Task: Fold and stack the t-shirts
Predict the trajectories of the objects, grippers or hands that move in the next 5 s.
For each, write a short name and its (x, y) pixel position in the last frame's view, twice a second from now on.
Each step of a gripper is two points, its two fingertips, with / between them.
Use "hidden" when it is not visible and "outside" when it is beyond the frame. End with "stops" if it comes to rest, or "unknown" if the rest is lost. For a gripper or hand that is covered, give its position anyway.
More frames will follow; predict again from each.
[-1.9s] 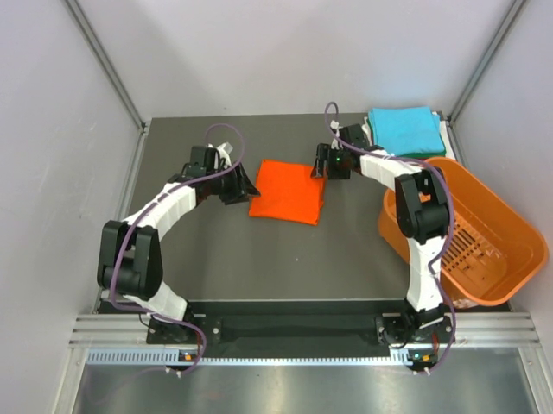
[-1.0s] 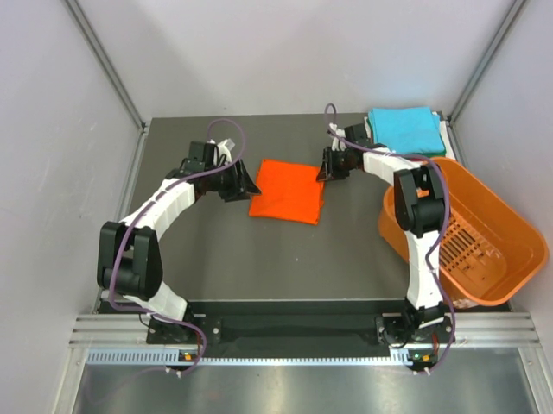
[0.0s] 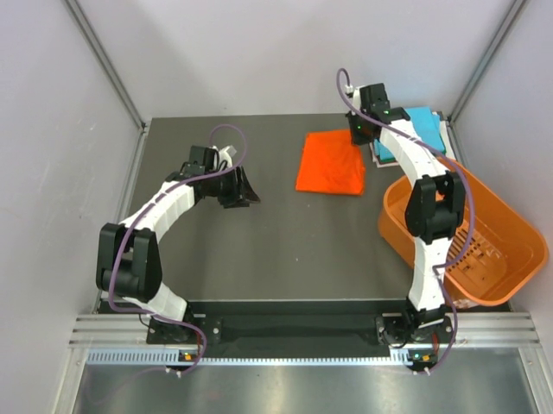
folded orange t-shirt: (332, 163) (357, 152) (394, 129) (402, 130) (400, 126) (407, 124) (408, 128) (406, 127) (402, 120) stops
robot's right gripper: (355, 142)/(355, 142) (380, 130)/(380, 130) (412, 104)/(412, 104) (427, 107)/(427, 107) (419, 105)/(419, 105) (426, 97)/(426, 97) (430, 103)/(430, 103) (411, 103)/(411, 103) (425, 98)/(425, 98) (426, 94)/(426, 94) (422, 106)/(422, 106)

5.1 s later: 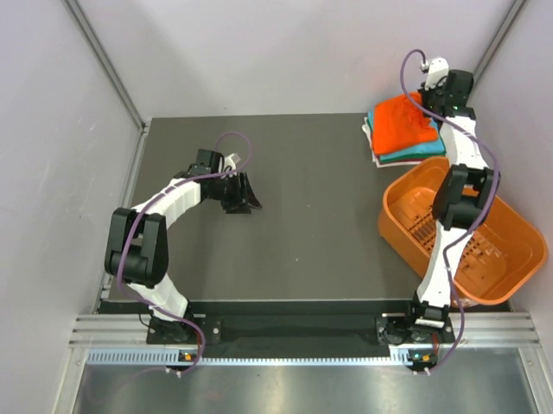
folded orange t-shirt: (404, 123) (406, 116) (408, 134) (409, 134) (409, 134) (409, 131) (411, 124) stops
robot's left gripper: (252, 211)/(261, 207) (253, 209)/(262, 205) (253, 209)/(263, 205) (253, 209)/(262, 205) (253, 210)/(262, 206) (253, 210)/(262, 206) (253, 210)/(263, 206) (254, 211)/(263, 206) (256, 201)/(265, 197) stops
robot's right gripper: (422, 104)/(422, 104) (425, 83)/(425, 83) (424, 111)/(424, 111) (431, 107)/(431, 107) (431, 105)/(431, 105) (430, 100)/(430, 100) (431, 89)/(440, 86) (429, 110)/(440, 108) (395, 100)/(406, 97) (381, 117)/(390, 114) (382, 114)/(391, 111)

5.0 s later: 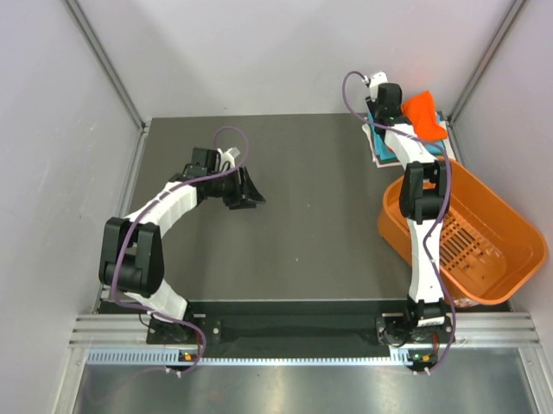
robot's right gripper: (381, 114)/(391, 111) (379, 115)/(388, 111) (380, 120)/(389, 115) (379, 129)/(389, 122) (383, 129)/(390, 123) (385, 127)/(385, 127) (385, 120)/(385, 120) (382, 119)/(382, 119) (374, 116)/(382, 115) (395, 106)/(411, 107) (439, 120)/(453, 125)

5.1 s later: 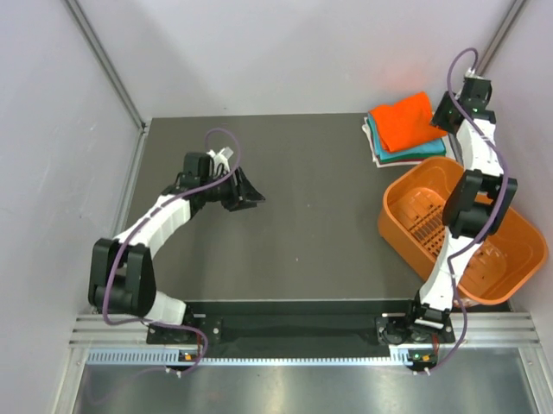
robot's left gripper: (257, 204)/(265, 199) (253, 184)/(261, 174) (249, 179)/(256, 170) (246, 177)/(254, 167) (246, 176)/(253, 167) (247, 178)/(254, 168) (247, 179)/(254, 169) (247, 174)/(254, 165) (242, 155)/(250, 146) (235, 141)/(245, 133) (231, 153)/(241, 146)
robot's right gripper: (432, 124)/(445, 129) (438, 127)/(447, 136) (442, 124)/(446, 133) (442, 129)/(445, 137) (439, 133)/(442, 141) (439, 143)/(439, 143) (440, 146)/(440, 146) (441, 149)/(441, 149) (439, 134)/(452, 158) (423, 105)/(448, 126) (402, 142)/(428, 158)

